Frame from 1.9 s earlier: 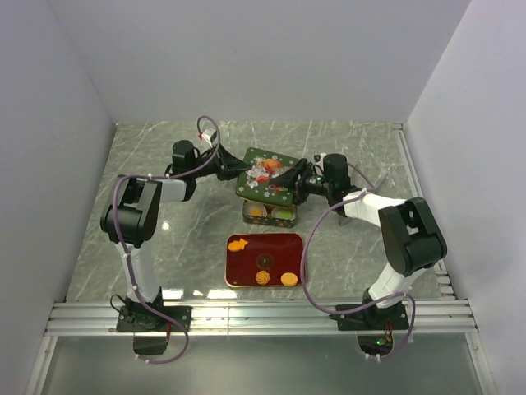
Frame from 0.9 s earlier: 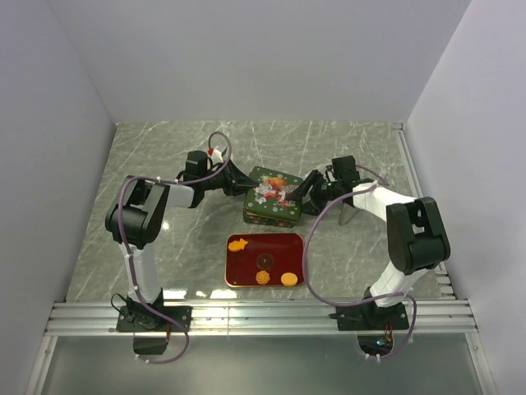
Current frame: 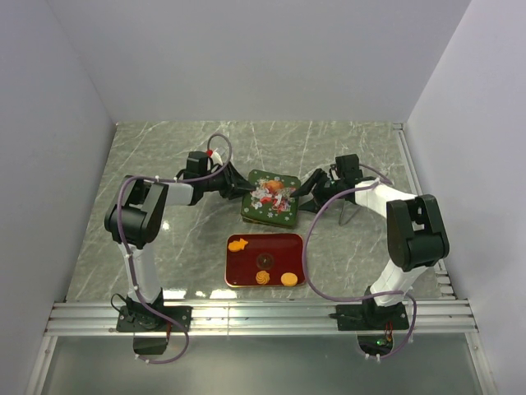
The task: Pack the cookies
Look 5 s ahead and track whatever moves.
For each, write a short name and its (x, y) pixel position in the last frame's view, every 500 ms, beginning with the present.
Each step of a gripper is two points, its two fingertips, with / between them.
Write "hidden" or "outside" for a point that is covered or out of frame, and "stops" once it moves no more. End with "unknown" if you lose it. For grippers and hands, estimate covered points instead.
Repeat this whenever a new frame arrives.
green Christmas tin lid: (270, 198) (270, 197) (269, 196) (260, 195) (255, 196) (254, 199) (255, 202) (254, 200) (249, 191) stops
green cookie tin base: (270, 200) (270, 199) (269, 197) (260, 195) (255, 196) (254, 197) (253, 198) (253, 198) (249, 192) stops
robot's left gripper: (251, 192)/(255, 188) (250, 189)/(256, 183) (246, 186)/(254, 180) (234, 180)/(244, 174) (223, 168)/(234, 161) (215, 169)/(225, 162) (211, 167)/(221, 160) (213, 166)/(223, 159) (222, 175)/(232, 170) (222, 179)/(230, 175) (221, 184)/(230, 178)
robot's right gripper: (291, 196)/(299, 207) (290, 190)/(296, 200) (288, 185)/(293, 194) (287, 185)/(292, 194) (284, 183)/(289, 192) (288, 203)/(296, 208) (278, 230)/(284, 232) (270, 229)/(276, 230) (258, 213)/(264, 214) (257, 216)/(263, 217) (251, 219)/(257, 221)

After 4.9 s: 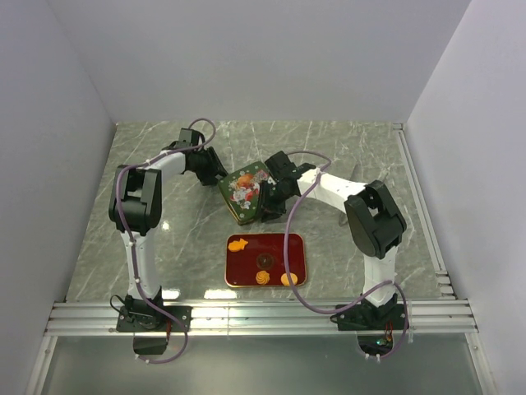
green Christmas tin lid: (248, 191) (252, 198) (255, 202) (266, 217) (267, 219) (267, 218) (266, 218) (264, 215) (261, 211) stops
green cookie tin base: (248, 193) (252, 199) (255, 203) (265, 216) (265, 217) (265, 217) (265, 217) (264, 215) stops
red rectangular tray: (265, 260) (265, 260) (266, 261) (267, 274) stops
orange fish-shaped cookie: (238, 245) (238, 245) (237, 246) (235, 264) stops
orange swirl cookie: (262, 277) (262, 277) (262, 278) (267, 291) stops
round orange cookie: (288, 279) (288, 279) (289, 279) (294, 288) stops
robot's left gripper: (220, 184)/(230, 178) (224, 187)/(233, 181) (226, 190)/(234, 183) (231, 205)/(241, 198) (230, 206)/(241, 198) (229, 206)/(240, 199) (229, 203)/(235, 198) (232, 203)/(234, 201) (232, 203)/(235, 201) (225, 201)/(227, 199) (209, 192)/(209, 192)
robot's right gripper: (255, 218)/(261, 220) (239, 226)/(245, 228) (228, 224)/(240, 227) (241, 201)/(253, 204) (247, 188)/(260, 190) (296, 220)/(297, 220) (293, 249)/(293, 249) (280, 244)/(280, 244) (266, 235)/(266, 235) (261, 226)/(261, 226) (248, 206)/(248, 206)

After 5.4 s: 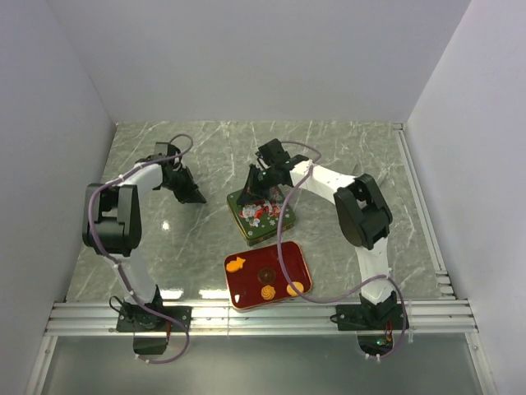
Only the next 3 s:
robot's left gripper: (205, 201)/(205, 201) (201, 201)/(201, 201) (197, 197)/(197, 197) (186, 188)/(194, 183) (182, 182)/(203, 170) (176, 161)/(200, 153) (138, 186)/(165, 177)
robot's right gripper: (238, 203)/(238, 203) (233, 197)/(233, 197) (230, 162)/(234, 165) (250, 146)/(259, 150) (291, 209)/(304, 206) (322, 208)/(342, 210) (320, 210)/(341, 211)

